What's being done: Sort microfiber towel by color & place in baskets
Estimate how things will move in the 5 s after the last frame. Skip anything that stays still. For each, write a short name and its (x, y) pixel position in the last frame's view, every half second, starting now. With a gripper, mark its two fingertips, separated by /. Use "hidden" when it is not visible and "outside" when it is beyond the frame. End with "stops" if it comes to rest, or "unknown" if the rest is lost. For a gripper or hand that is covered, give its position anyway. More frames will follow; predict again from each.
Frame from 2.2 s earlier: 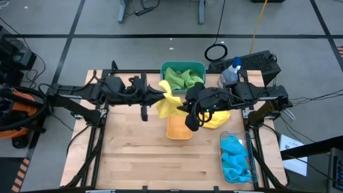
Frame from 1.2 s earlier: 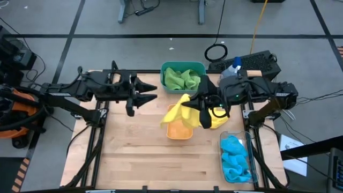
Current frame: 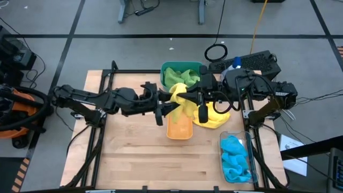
yellow microfiber towel: (181, 102) (179, 108) (173, 113) (166, 117) (160, 127) (155, 136) (155, 135) (160, 133) (166, 130) (167, 121) (164, 121)
robot's left gripper: (179, 95)/(181, 102) (184, 104)/(184, 104) (171, 111)/(171, 111) (160, 114)/(159, 115) (155, 119)/(155, 119) (154, 117)/(153, 117) (155, 120)/(155, 120) (159, 128)/(159, 129) (163, 124)/(162, 125) (167, 113)/(166, 114) (164, 114)/(164, 115)
robot's right gripper: (177, 94)/(177, 94) (178, 104)/(178, 103) (188, 127)/(189, 120) (187, 108)/(190, 101) (169, 114)/(170, 103) (158, 143)/(152, 135) (156, 134)/(156, 134) (158, 118)/(158, 118) (160, 128)/(159, 116) (158, 117)/(161, 99) (162, 128)/(162, 109)

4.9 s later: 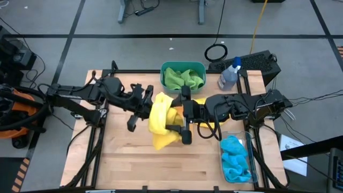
yellow microfiber towel: (164, 122) (166, 119) (164, 116) (161, 116) (163, 104) (176, 97) (176, 110) (178, 120) (180, 121) stops
robot's left gripper: (165, 113)/(165, 114) (164, 111)/(164, 112) (162, 112)/(162, 113) (160, 117)/(159, 118) (164, 104)/(163, 108) (148, 97)/(147, 104) (139, 97)/(141, 103) (140, 106)/(142, 112) (139, 113)/(140, 120) (139, 111)/(141, 117) (139, 101)/(142, 107)
robot's right gripper: (161, 126)/(162, 107) (166, 134)/(167, 116) (164, 120)/(168, 104) (159, 123)/(160, 107) (160, 106)/(160, 105) (175, 96)/(175, 95) (176, 114)/(176, 114) (178, 121)/(178, 120) (182, 122)/(184, 121) (184, 129)/(190, 127) (188, 115)/(192, 113)

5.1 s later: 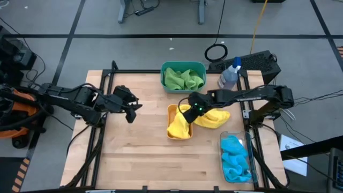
robot's left gripper: (139, 100)/(142, 106) (139, 103)/(142, 108) (139, 106)/(142, 111) (140, 111)/(144, 116) (141, 119)/(143, 124) (142, 119)/(145, 125) (149, 126)/(152, 131) (151, 126)/(154, 131) (151, 129)/(154, 135) stops
robot's right gripper: (188, 116)/(190, 115) (187, 122)/(187, 122) (188, 111)/(188, 110) (190, 112)/(190, 112) (189, 119)/(189, 119) (192, 106)/(192, 106) (200, 110)/(200, 110) (195, 113)/(195, 113) (202, 112)/(203, 112) (205, 125)/(211, 115) (208, 126)/(212, 122)

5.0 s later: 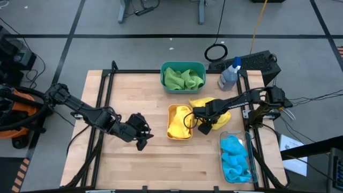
yellow microfiber towel: (210, 114) (207, 112) (192, 100) (180, 105) (180, 113) (180, 120) (178, 125) (173, 123) (169, 122) (167, 121) (160, 121)
robot's left gripper: (151, 130)/(154, 136) (152, 131)/(154, 136) (161, 136)/(162, 141) (153, 104)/(151, 113) (157, 102)/(157, 116) (179, 114)/(177, 128) (173, 120)/(173, 121) (160, 121)/(160, 122) stops
robot's right gripper: (208, 127)/(212, 122) (209, 119)/(210, 119) (196, 100)/(196, 100) (182, 102)/(182, 102) (178, 109)/(178, 109) (178, 114)/(178, 114) (177, 116)/(177, 115) (187, 123)/(186, 113) (196, 120)/(198, 107) (170, 126)/(176, 109) (157, 127)/(162, 114)

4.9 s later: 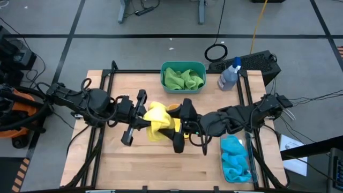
yellow microfiber towel: (160, 121) (166, 120) (180, 114) (178, 127) (174, 129) (173, 127) (172, 125) (171, 122) (169, 125) (171, 127) (173, 123)
robot's left gripper: (161, 122)/(161, 123) (162, 122)/(161, 124) (155, 120)/(152, 127) (159, 101)/(155, 106) (176, 120)/(174, 130) (174, 126)/(173, 131) (172, 128)/(171, 131) (167, 117)/(166, 119) (166, 121)/(165, 124) (168, 124)/(167, 127) (170, 119)/(170, 121)
robot's right gripper: (157, 128)/(162, 114) (162, 123)/(163, 122) (182, 112)/(182, 112) (177, 126)/(177, 125) (172, 122)/(172, 122) (171, 127)/(172, 124) (179, 142)/(180, 133) (184, 136)/(185, 129) (183, 132)/(184, 121) (176, 128)/(179, 116) (178, 130)/(179, 117)

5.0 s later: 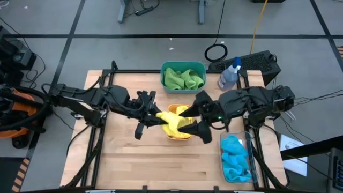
yellow microfiber towel: (173, 123) (173, 122) (173, 121) (179, 113) (175, 128) (177, 127) (179, 125) stops
robot's left gripper: (170, 119)/(170, 121) (170, 116)/(170, 118) (170, 118)/(170, 120) (163, 115)/(165, 125) (149, 115)/(153, 126) (141, 121)/(145, 133) (139, 127)/(142, 140) (138, 127)/(142, 140) (138, 127)/(142, 139) (138, 125)/(144, 137) (138, 124)/(144, 136)
robot's right gripper: (178, 130)/(179, 117) (173, 132)/(175, 118) (174, 123)/(174, 122) (186, 117)/(186, 116) (176, 129)/(176, 129) (175, 127)/(175, 127) (182, 122)/(182, 121) (180, 126)/(185, 125) (173, 112)/(176, 111) (177, 121)/(177, 121) (182, 118)/(182, 118)

